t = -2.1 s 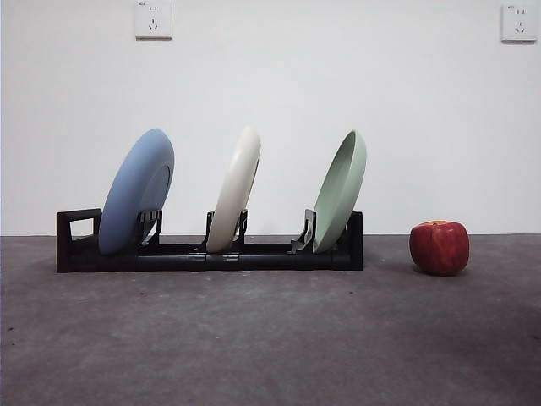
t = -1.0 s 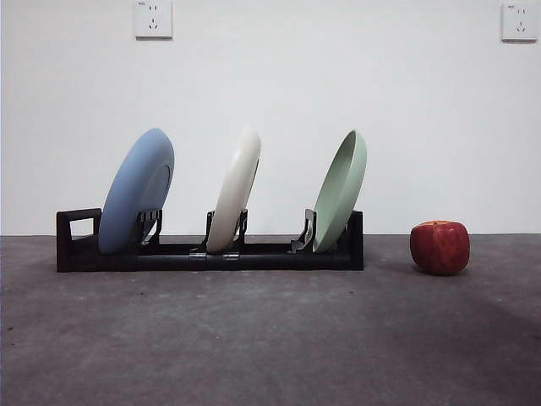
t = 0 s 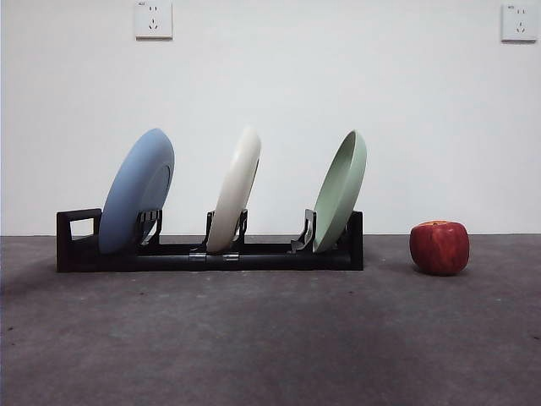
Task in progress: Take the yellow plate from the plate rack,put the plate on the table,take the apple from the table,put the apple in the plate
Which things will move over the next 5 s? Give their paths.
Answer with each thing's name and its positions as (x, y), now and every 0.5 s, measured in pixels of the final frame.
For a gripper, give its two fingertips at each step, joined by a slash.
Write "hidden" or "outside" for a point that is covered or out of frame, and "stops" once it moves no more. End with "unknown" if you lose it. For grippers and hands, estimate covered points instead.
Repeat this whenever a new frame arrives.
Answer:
pale yellow plate: (234, 190) (234, 190) (234, 190) (234, 190) (234, 190) (234, 185) (237, 119) (262, 31) (304, 24) (348, 168) (385, 265)
left gripper: outside (110, 10)/(113, 6) (198, 80)/(203, 75) (214, 137)/(258, 100) (230, 180)/(270, 152) (240, 160)/(249, 161) (238, 78)/(245, 81) outside outside (374, 184)/(380, 206) (394, 264)/(406, 287)
right gripper: outside outside (532, 67)/(536, 72) (508, 83)/(513, 89) (507, 84)/(512, 90) (507, 84)/(512, 90) (507, 84)/(512, 90) (509, 85)/(514, 90) (512, 87)/(517, 93) (520, 91)/(525, 97) outside

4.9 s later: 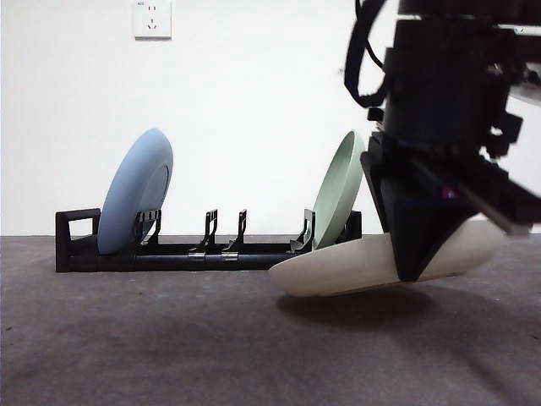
pale yellow plate: (387, 261) (373, 294) stops
red apple: (440, 248) (440, 248) (440, 248) (440, 248) (440, 248) (440, 248) (433, 233) (410, 179) (368, 181) (362, 247) (366, 265)
left gripper: (397, 259)/(408, 281) (367, 296)/(387, 330) (354, 236)/(407, 297) outside outside outside outside outside outside outside outside
right gripper: outside outside outside (517, 101)/(527, 106) (443, 180)/(523, 200) (400, 220)/(468, 235) (394, 227)/(461, 243) (375, 174)/(439, 191) (333, 177)/(402, 194) (327, 244)/(397, 257) (331, 263)/(402, 274)

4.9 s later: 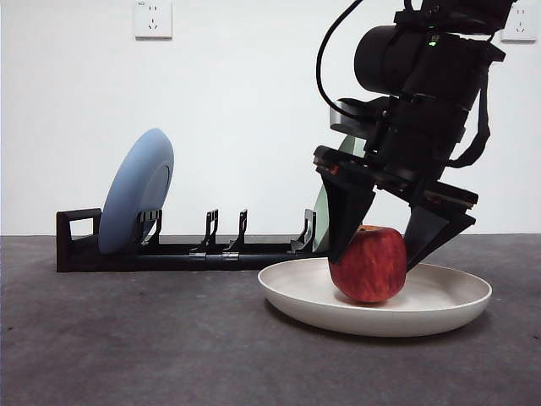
red apple: (368, 264) (363, 267) (358, 268) stops
right gripper: (332, 262)/(403, 273) (327, 265)/(400, 276) (319, 157)/(401, 187) outside outside outside outside outside outside outside outside

